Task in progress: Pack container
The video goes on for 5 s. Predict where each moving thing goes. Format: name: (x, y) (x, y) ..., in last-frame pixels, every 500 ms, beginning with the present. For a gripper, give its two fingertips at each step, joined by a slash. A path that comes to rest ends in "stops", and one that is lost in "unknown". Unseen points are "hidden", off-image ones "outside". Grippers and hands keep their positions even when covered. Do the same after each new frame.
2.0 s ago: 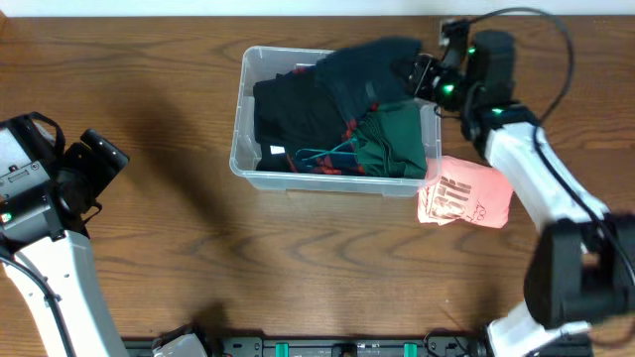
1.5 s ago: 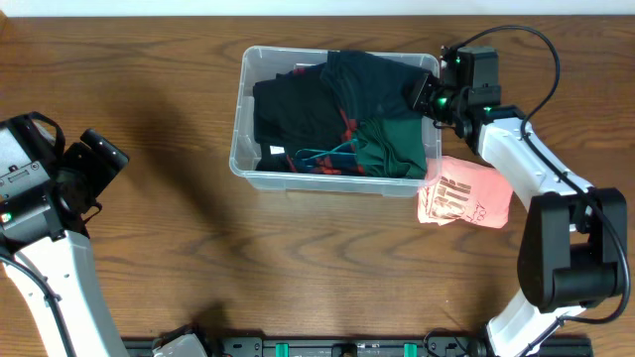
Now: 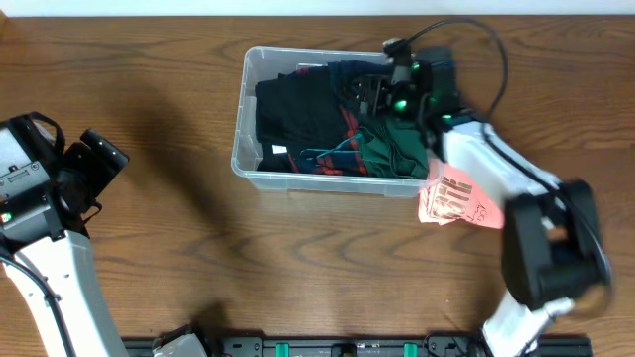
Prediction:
pink printed shirt: (466, 192) (466, 192) (466, 192) (466, 192) (459, 196) (498, 87) (352, 72) (364, 89) (374, 103) stops
right gripper: (347, 95)/(350, 83) (505, 153)/(488, 126) (541, 203)/(520, 173) (501, 197)/(479, 178) (483, 197)/(482, 193) (517, 102)/(519, 97) (381, 74)/(383, 69) (405, 84)/(401, 62) (414, 93)/(405, 61) (334, 94)/(336, 88) (328, 106)/(329, 99)

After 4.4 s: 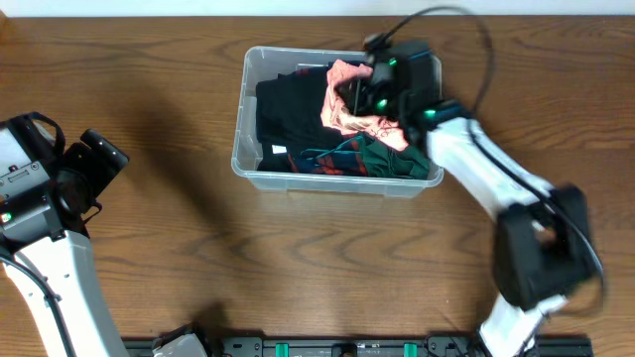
left gripper: (91, 134)/(125, 161) (91, 134)/(125, 161) (91, 134)/(125, 161) (91, 134)/(125, 161) (91, 134)/(125, 161) (91, 134)/(125, 161) (91, 134)/(125, 161) (91, 134)/(125, 161) (95, 141)/(129, 168) (99, 148)/(133, 174) (105, 159)/(145, 184)
right gripper: (336, 92)/(338, 85) (326, 104)/(328, 98) (377, 122)/(362, 87) (454, 122)/(498, 102) (500, 153)/(569, 153) (481, 199)/(549, 201) (465, 217)/(527, 211) (458, 220)/(518, 218) stops

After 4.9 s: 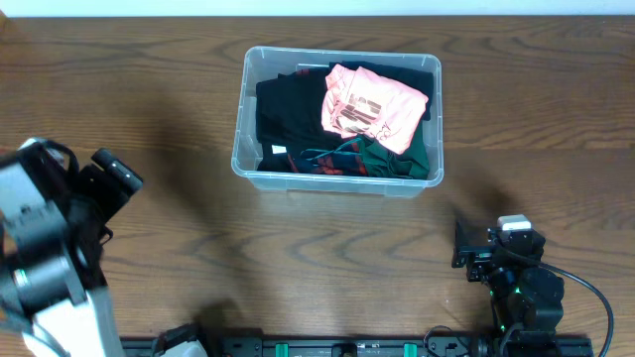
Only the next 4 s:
left gripper: (103, 155)/(139, 182) (112, 176)/(169, 190) (122, 195)/(195, 198) (139, 207)/(206, 209) (155, 219)/(218, 220) (163, 224)/(223, 224) stops

